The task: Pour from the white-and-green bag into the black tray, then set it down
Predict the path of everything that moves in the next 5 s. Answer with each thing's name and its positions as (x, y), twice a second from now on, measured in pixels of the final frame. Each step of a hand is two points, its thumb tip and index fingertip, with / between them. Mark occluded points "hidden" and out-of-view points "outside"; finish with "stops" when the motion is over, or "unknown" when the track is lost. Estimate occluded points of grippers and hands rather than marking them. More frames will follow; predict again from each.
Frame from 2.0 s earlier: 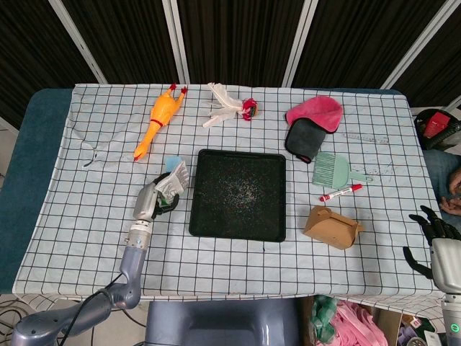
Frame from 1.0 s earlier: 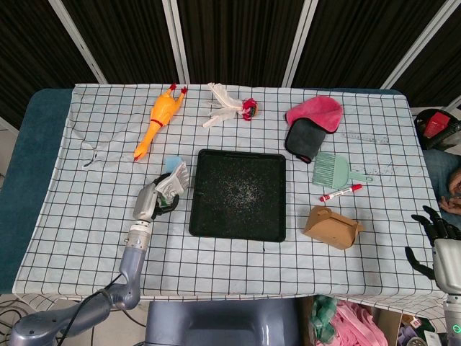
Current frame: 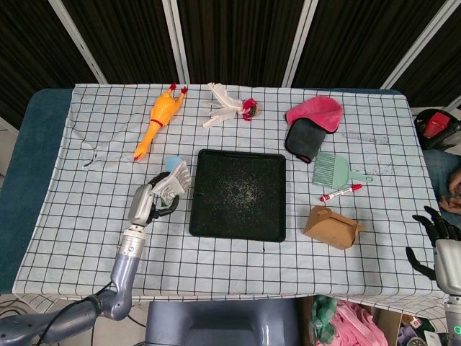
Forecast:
white-and-green bag: (173, 184) (182, 179) (191, 169) (197, 169) (201, 177) (206, 181) (210, 182) stops
left robot hand: (178, 195)/(170, 173) (180, 192)/(184, 168) (185, 182)/(192, 156) (191, 182)/(197, 156) (192, 188)/(200, 164) (196, 193)/(205, 169) (199, 195)/(208, 172) (201, 195)/(209, 172) stops
right robot hand: (408, 248)/(413, 216) (413, 248)/(418, 216) (419, 247)/(424, 216) (419, 248)/(425, 218) (420, 247)/(426, 217) stops

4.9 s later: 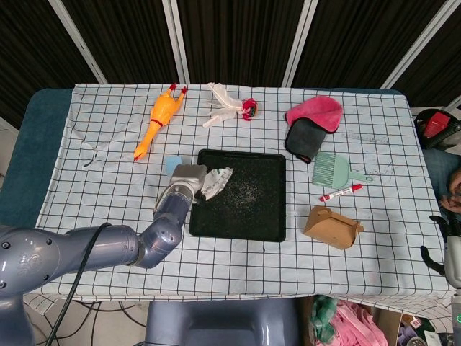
white-and-green bag: (212, 183) (215, 184) (213, 188) (212, 190) (212, 188) (214, 179) (214, 165) (202, 156) (180, 159) (158, 170) (158, 177)
left robot hand: (204, 195)/(210, 174) (205, 193)/(211, 175) (202, 194)/(210, 179) (201, 193)/(209, 180) (201, 189)/(209, 177) (206, 188)/(212, 167) (208, 179)/(211, 152) (198, 169)/(199, 141) (179, 172)/(176, 145) (159, 180)/(156, 157) (160, 188)/(157, 167)

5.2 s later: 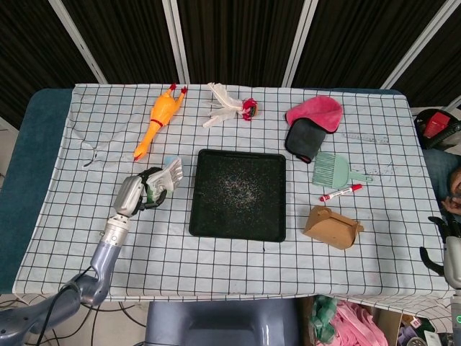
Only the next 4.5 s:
white-and-green bag: (164, 180) (167, 182) (174, 181) (180, 180) (180, 180) (179, 183) (180, 185) stops
left robot hand: (166, 190)/(162, 169) (169, 192)/(164, 172) (176, 192)/(171, 172) (183, 191)/(177, 171) (183, 191)/(178, 170) (181, 193)/(178, 171) (180, 195)/(183, 172) (172, 202)/(176, 175) (138, 206)/(141, 174) (103, 203)/(105, 170)

